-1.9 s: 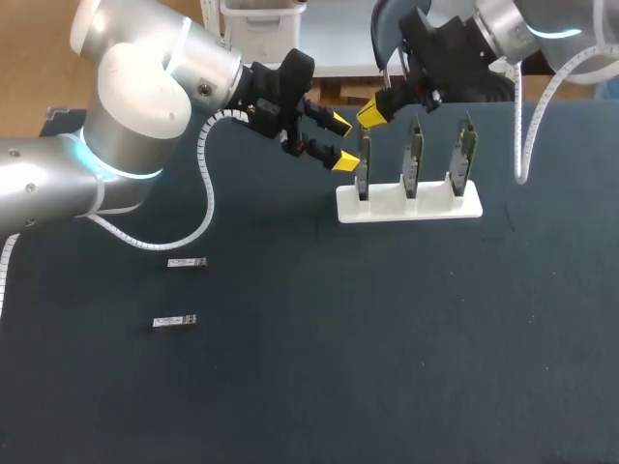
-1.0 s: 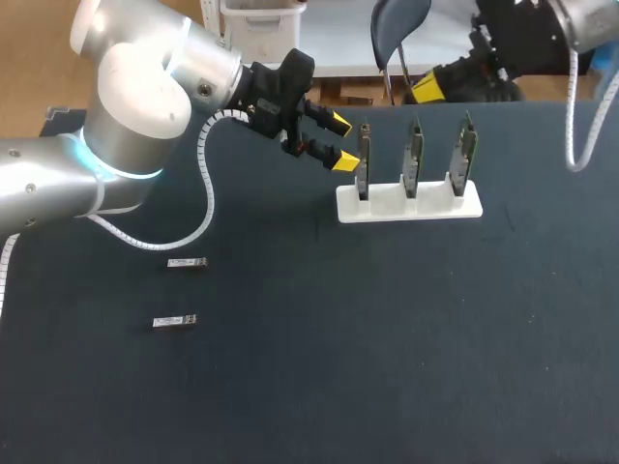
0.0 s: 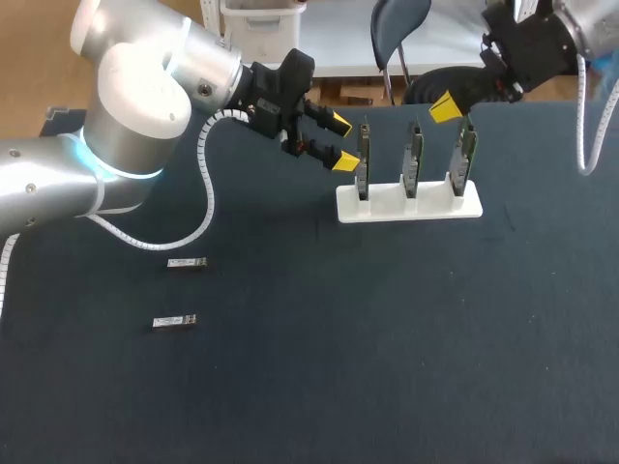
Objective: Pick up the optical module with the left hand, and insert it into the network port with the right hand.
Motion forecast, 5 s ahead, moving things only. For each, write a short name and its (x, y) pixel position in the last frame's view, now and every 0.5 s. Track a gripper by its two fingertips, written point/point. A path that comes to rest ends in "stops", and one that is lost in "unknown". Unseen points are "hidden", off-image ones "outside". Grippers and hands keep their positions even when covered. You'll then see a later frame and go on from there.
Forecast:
robot's left gripper: (348, 132)/(355, 163) (348, 132)/(355, 163) (348, 132)/(355, 163) (347, 130)/(354, 162) (291, 137)/(297, 176) (194, 200)/(202, 246) (175, 240)/(179, 292) (171, 239)/(170, 287) (174, 241)/(173, 286) stops
robot's right gripper: (433, 115)/(433, 114) (432, 119)/(432, 118) (434, 121)/(432, 118) (438, 132)/(429, 109) stops

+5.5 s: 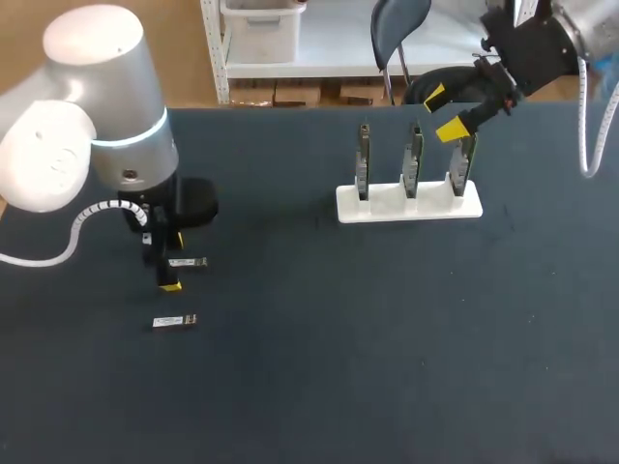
silver optical module: (187, 263) (188, 262) (199, 227) (245, 96) (316, 57) (373, 49) (405, 66) (418, 78) (420, 85) (420, 90) (421, 92)
robot's left gripper: (177, 248)/(175, 287) (177, 263)/(176, 271) (189, 233)/(191, 239) (232, 100)/(235, 105) (318, 49)/(322, 54) (379, 57)/(380, 62) (411, 76)/(412, 80) (418, 92)/(419, 96) (420, 96)/(420, 101) (420, 98)/(421, 102) (419, 102)/(420, 107)

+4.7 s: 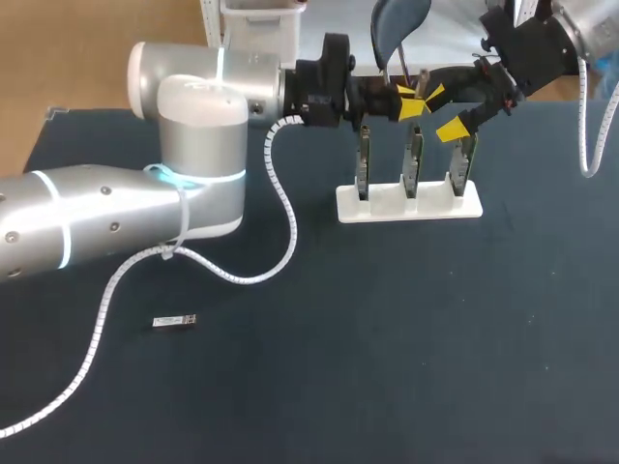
robot's right gripper: (439, 134)/(428, 107) (439, 134)/(428, 107) (439, 134)/(428, 107) (439, 134)/(428, 107) (439, 134)/(428, 107) (439, 134)/(428, 107) (440, 113)/(431, 85) (437, 104)/(426, 73) (429, 102)/(417, 71) (426, 101)/(414, 70) (422, 98)/(412, 72)

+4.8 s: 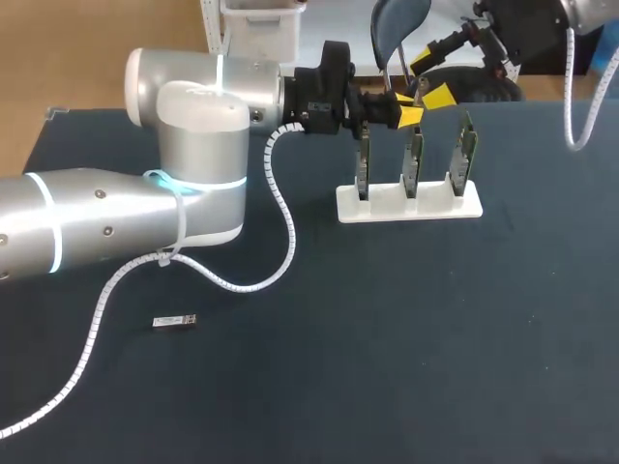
robot's left gripper: (417, 109)/(419, 113) (417, 109)/(419, 113) (416, 106)/(420, 116) (407, 100)/(419, 132) (401, 110)/(411, 144) (401, 119)/(413, 153) (400, 123)/(412, 156) stops
robot's right gripper: (424, 101)/(412, 70) (420, 92)/(415, 80) (417, 91)/(416, 87) (421, 91)/(419, 86) (422, 93)/(420, 88) (424, 94)/(422, 89) stops

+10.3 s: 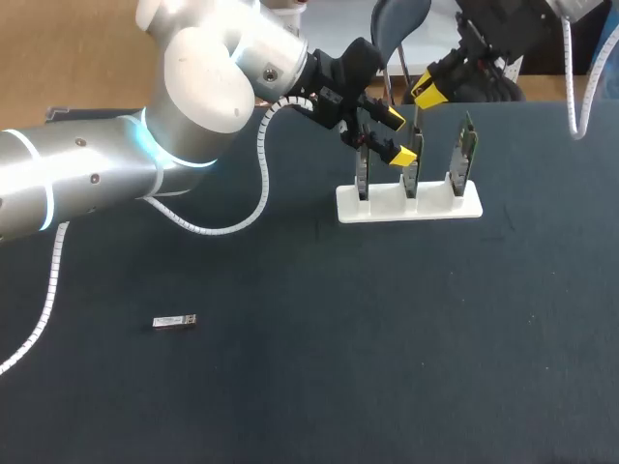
robot's right gripper: (418, 101)/(416, 96) (417, 104)/(415, 99) (416, 102)/(414, 97) (418, 106)/(417, 101) (417, 105)/(416, 99) (418, 107)/(416, 102) (416, 109)/(413, 97) (427, 105)/(418, 74) (421, 96)/(416, 80) (415, 92)/(415, 91) (416, 95)/(416, 95)

